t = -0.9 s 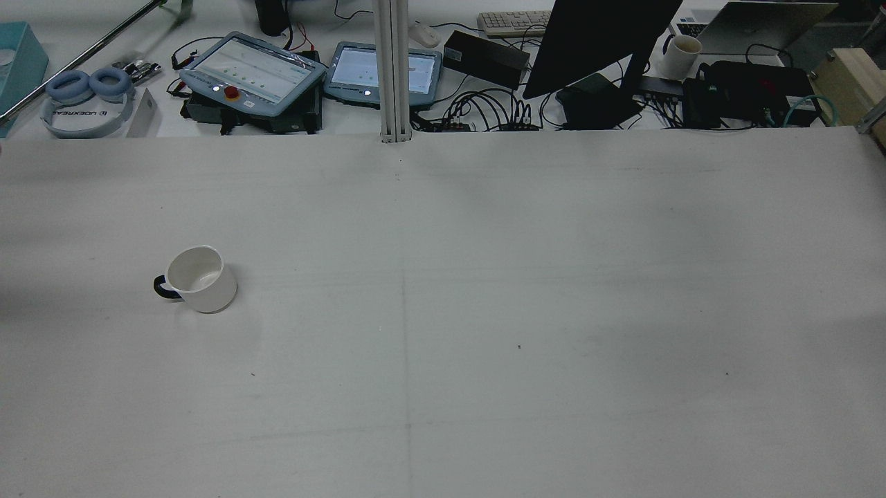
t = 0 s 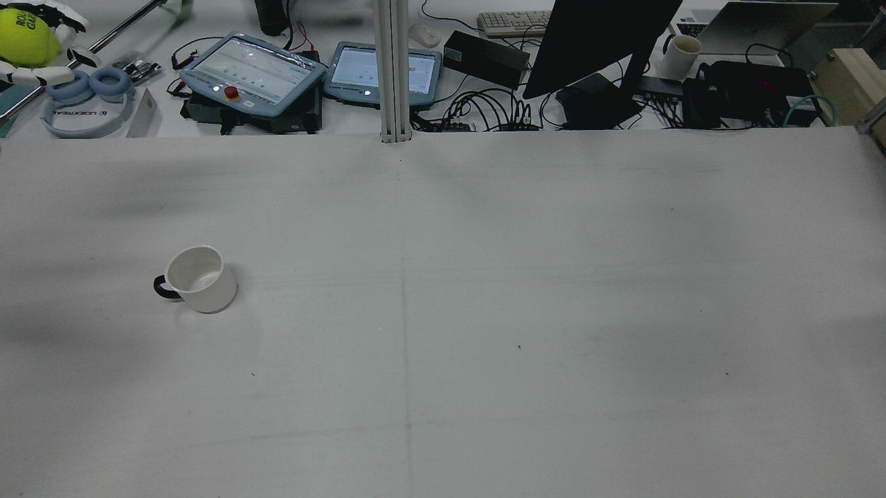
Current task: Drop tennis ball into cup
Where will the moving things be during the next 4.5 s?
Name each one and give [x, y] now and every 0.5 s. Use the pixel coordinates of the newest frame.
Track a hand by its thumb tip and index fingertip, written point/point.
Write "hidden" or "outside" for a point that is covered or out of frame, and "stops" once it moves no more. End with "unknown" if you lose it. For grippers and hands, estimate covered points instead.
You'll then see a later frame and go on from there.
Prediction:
yellow tennis ball: [26, 37] [73, 104] [121, 170] [144, 201] [148, 204] [159, 219] [183, 253] [198, 273] stops
five-fingered robot hand: [71, 75]/[97, 64] [102, 142]/[121, 133] [133, 209]/[145, 202] [155, 240]/[172, 225] [168, 244]/[201, 213] [179, 244]/[218, 201] [184, 237]/[212, 191] [187, 232]/[209, 185] outside outside

